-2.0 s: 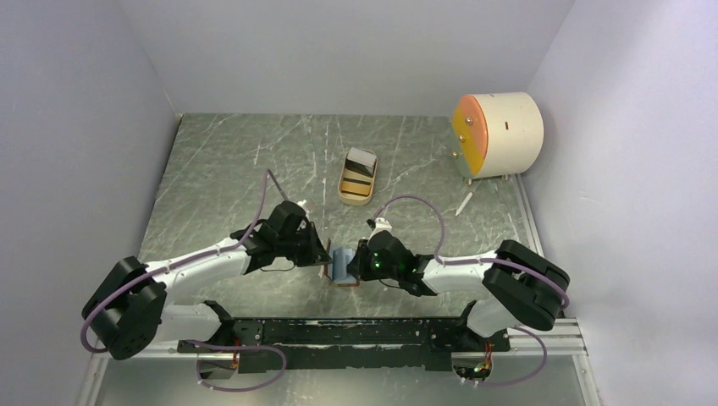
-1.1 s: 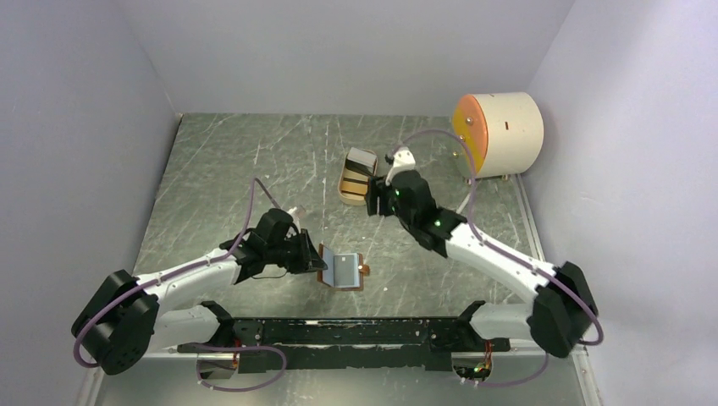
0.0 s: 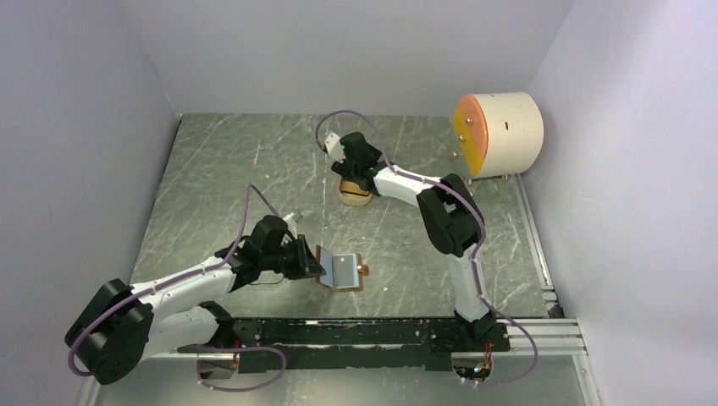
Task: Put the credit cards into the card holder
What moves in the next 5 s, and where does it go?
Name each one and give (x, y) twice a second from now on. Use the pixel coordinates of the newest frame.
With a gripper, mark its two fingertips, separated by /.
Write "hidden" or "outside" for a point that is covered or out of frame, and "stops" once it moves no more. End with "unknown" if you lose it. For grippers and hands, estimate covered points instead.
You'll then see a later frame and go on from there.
oval wooden tray: (358, 177) (358, 175) (359, 174) (359, 172) (360, 168) (361, 165) stops
robot's right gripper: (358, 169)/(370, 152) (360, 163)/(370, 148) (360, 159)/(366, 149) (360, 159)/(360, 159) (364, 159)/(364, 159) (367, 150)/(367, 150) (366, 147)/(366, 147) (369, 149)/(369, 149) (370, 148)/(371, 147) stops

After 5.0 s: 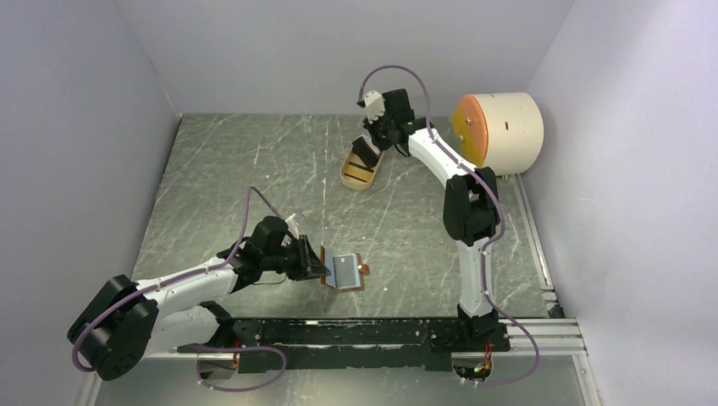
black credit card: (365, 151) (365, 151) (365, 151) (365, 151) (365, 149) (366, 142) (368, 186) (356, 238) (351, 258) (350, 263) (347, 266)
robot's right gripper: (373, 144)/(374, 143) (370, 143)/(373, 141) (359, 143)/(365, 139) (357, 144)/(361, 141) (359, 140)/(359, 140) (362, 131)/(362, 131) (368, 173)/(368, 173) (358, 226)/(358, 226) (354, 246)/(354, 246) (352, 249)/(352, 249) (351, 253)/(351, 253)

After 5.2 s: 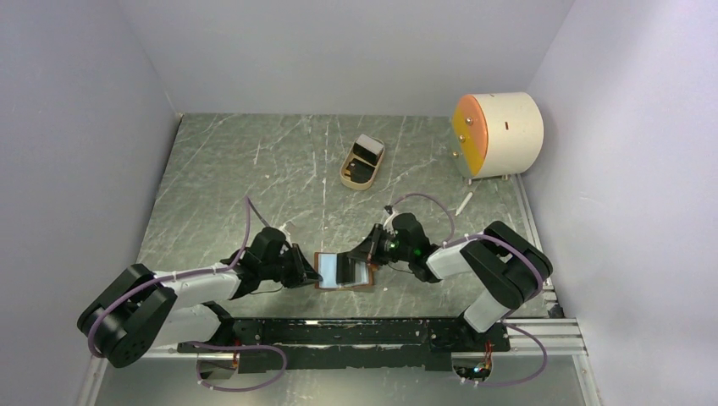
black credit card: (346, 268) (347, 267) (344, 268) (343, 270) (344, 270) (344, 270) (340, 270) (330, 274) (325, 273) stops
robot's right gripper: (349, 255)/(349, 255) (349, 254)/(350, 254) (345, 257)/(345, 257) (346, 258)/(346, 258) (342, 257)/(343, 258) (342, 254)/(351, 255) (341, 261)/(350, 262) (329, 268)/(336, 270) (341, 259)/(351, 259) (357, 260)/(369, 260) (358, 262)/(368, 261)

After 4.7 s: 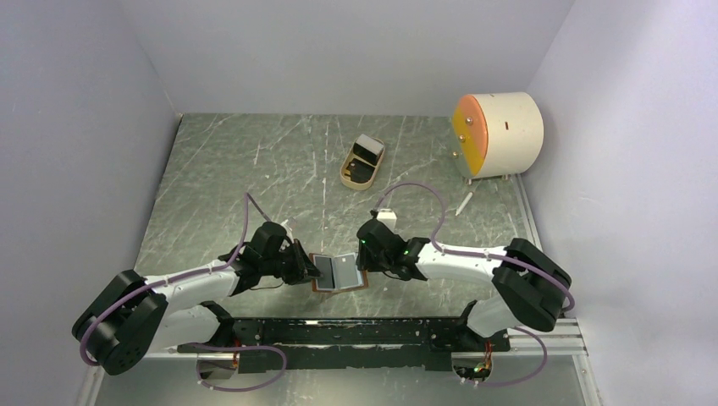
robot's left gripper: (322, 275)/(322, 275) (322, 275)/(322, 275) (320, 275)/(320, 274) (319, 267)/(320, 267) (314, 270)/(315, 269) (316, 270)/(319, 268) (324, 266)/(330, 263) (324, 265)/(332, 261) (316, 259)/(327, 254) (320, 254)/(321, 254) (322, 263)/(324, 262)
robot's right gripper: (357, 262)/(368, 262) (364, 263)/(372, 262) (368, 261)/(377, 259) (356, 271)/(365, 264) (355, 263)/(357, 261) (355, 261)/(355, 261) (348, 265)/(348, 265) stops

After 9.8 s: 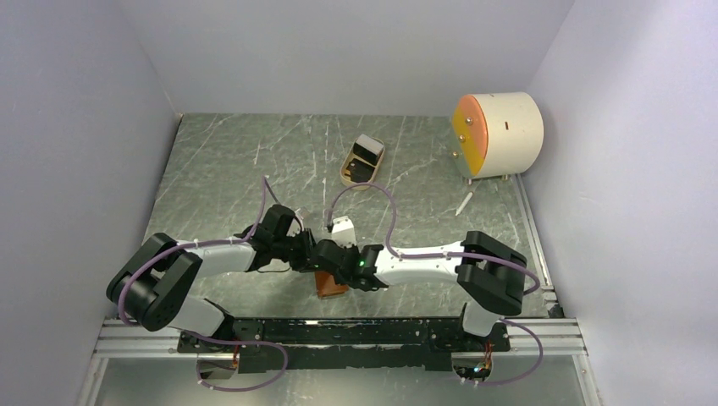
robot's left gripper: (328, 268)/(331, 267) (327, 270)/(330, 268) (313, 267)/(318, 265) (310, 277)/(315, 275) stops
robot's right gripper: (341, 270)/(341, 270) (337, 268)/(337, 268) (333, 268)/(336, 267) (338, 271)/(343, 270) (340, 270)/(343, 269) (339, 270)/(344, 268) (339, 268)/(340, 267) (336, 269)/(336, 269) (332, 271)/(333, 271) (331, 272)/(331, 272) (326, 272)/(330, 270)

